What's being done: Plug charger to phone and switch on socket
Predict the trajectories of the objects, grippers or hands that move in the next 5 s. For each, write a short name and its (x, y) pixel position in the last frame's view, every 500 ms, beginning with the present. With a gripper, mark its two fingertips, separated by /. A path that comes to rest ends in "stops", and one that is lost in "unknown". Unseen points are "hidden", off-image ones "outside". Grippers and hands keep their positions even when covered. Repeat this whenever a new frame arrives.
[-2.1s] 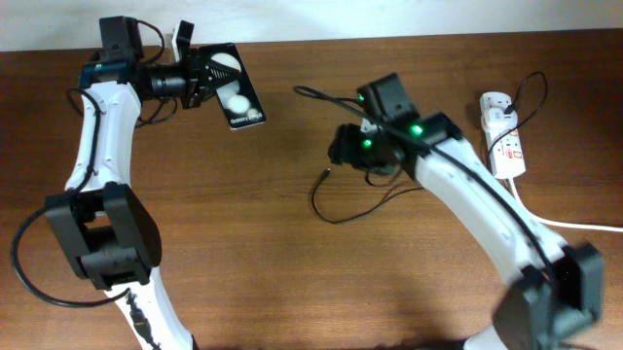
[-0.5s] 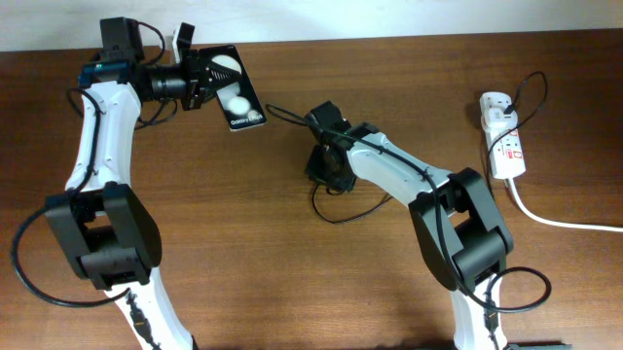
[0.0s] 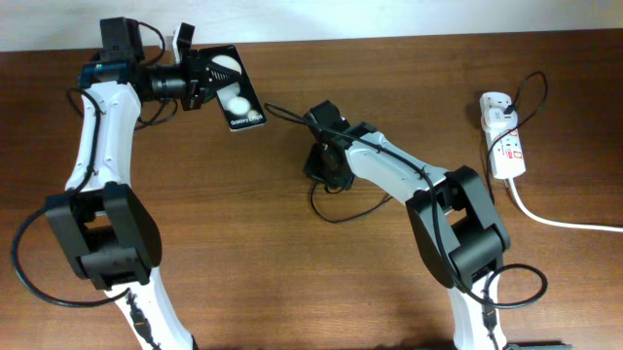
black Galaxy phone: (235, 87) (235, 87) (238, 91) (273, 98) (284, 98) (293, 101) (300, 104) stops
black charger cable: (434, 191) (434, 190) (429, 176) (446, 182) (437, 185) (425, 186) stops
robot's left gripper: (239, 77)/(239, 77) (239, 77)/(239, 77) (239, 79)/(239, 78) (285, 88)/(285, 87) (295, 86)/(295, 86) (298, 86)/(298, 86) (311, 92)/(311, 92) stops
robot's right gripper: (319, 176)/(323, 178) (312, 180)/(312, 180) (312, 142)/(312, 142) (363, 147)/(363, 146) (338, 175)/(338, 175) (304, 172)/(305, 172) stops

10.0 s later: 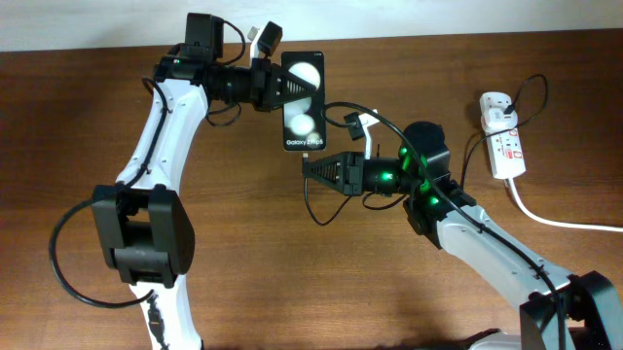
black Galaxy phone: (305, 101) (305, 101) (305, 102) (306, 102) (307, 102) (307, 102) (299, 119) (294, 144) (292, 155) (287, 159) (286, 163)
robot's left gripper: (314, 89)/(314, 89) (314, 89)/(314, 89) (315, 89)/(315, 89) (317, 90)/(317, 90) (318, 90)/(318, 90) (318, 91)/(318, 90) (308, 103)/(308, 103) (300, 133)/(301, 133) (299, 149)/(299, 149) (293, 152)/(294, 152) (293, 158)/(295, 157)
robot's right gripper: (306, 169)/(306, 169) (306, 168)/(306, 168) (306, 166)/(307, 166) (307, 165)/(307, 165) (309, 163)/(309, 163) (313, 160)/(315, 159) (310, 170)/(316, 169) (313, 175)/(324, 179) stops

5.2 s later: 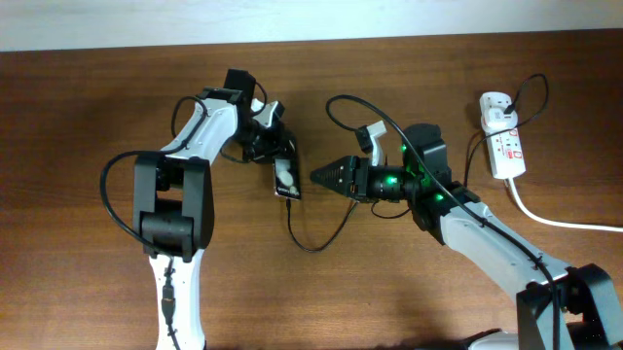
robot's left gripper: (289, 159)/(296, 156) (285, 160)/(300, 155) (283, 160)/(303, 153) (265, 157)/(293, 152) (231, 89)/(272, 86) (216, 86)/(268, 85) stops
robot's right gripper: (313, 176)/(326, 182) (314, 177)/(327, 184) (314, 179)/(328, 186) (314, 179)/(328, 186) (317, 184)/(327, 188) (418, 167)/(441, 171) (553, 143)/(554, 143) (559, 128)/(559, 129) (549, 133)/(549, 133) (536, 128)/(536, 128) (515, 128)/(515, 128)

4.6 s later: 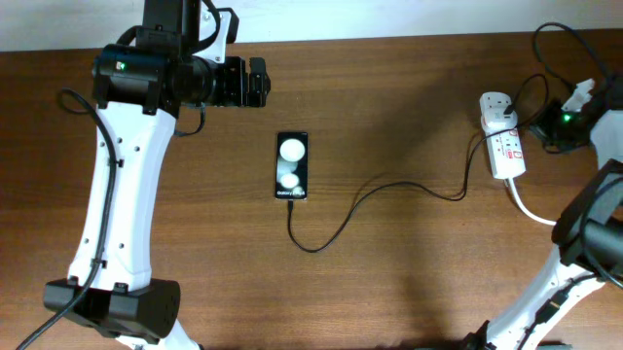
robot's right gripper: (526, 125)/(526, 125) (514, 129)/(514, 129) (512, 131)/(512, 131) (509, 134)/(510, 134) (542, 124)/(543, 125) (496, 158)/(507, 159) (471, 195)/(529, 200) (473, 172)/(533, 173) (452, 191)/(510, 183) (434, 207)/(487, 199) (430, 213)/(480, 207)

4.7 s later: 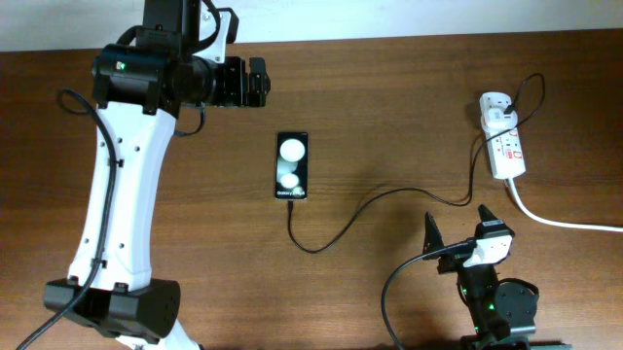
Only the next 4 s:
robot's left gripper: (216, 86)/(267, 85) (216, 86)/(267, 85) (201, 77)/(255, 77) (187, 152)/(240, 160) (180, 208)/(232, 216) (176, 218)/(227, 224) stops

